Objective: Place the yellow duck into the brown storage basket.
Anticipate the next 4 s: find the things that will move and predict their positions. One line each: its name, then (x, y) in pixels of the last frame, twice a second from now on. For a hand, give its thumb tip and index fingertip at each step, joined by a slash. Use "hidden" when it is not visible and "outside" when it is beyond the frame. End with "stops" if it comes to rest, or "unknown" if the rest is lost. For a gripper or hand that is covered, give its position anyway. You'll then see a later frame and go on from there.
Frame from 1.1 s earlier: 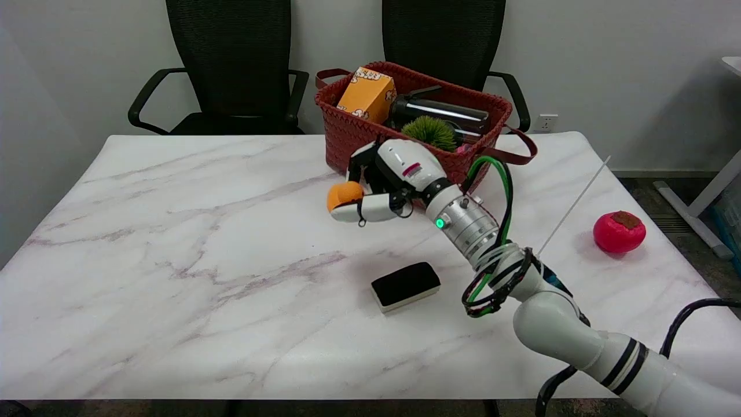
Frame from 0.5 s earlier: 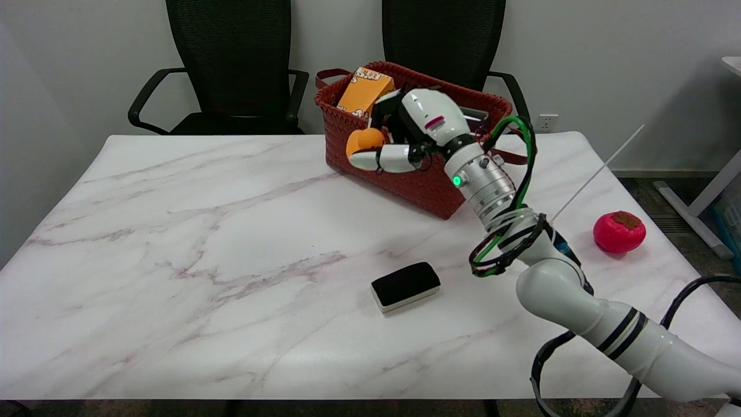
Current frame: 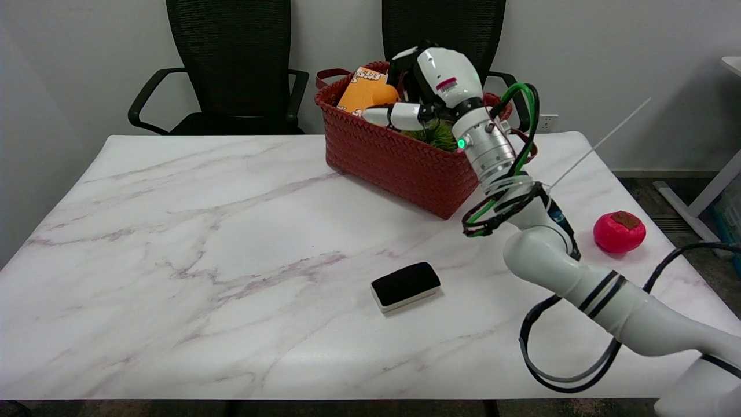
yellow duck toy: (382, 100) (382, 78) (383, 73) (384, 95) (385, 116) (386, 129) stops
white five-fingered robot hand: (366, 115)/(390, 88) (366, 91)/(389, 68) (366, 82)/(389, 55) (367, 94)/(388, 53) (369, 107)/(387, 52) (376, 111)/(396, 41) (393, 102)/(419, 16) (423, 95)/(462, 1) (454, 94)/(505, 0)

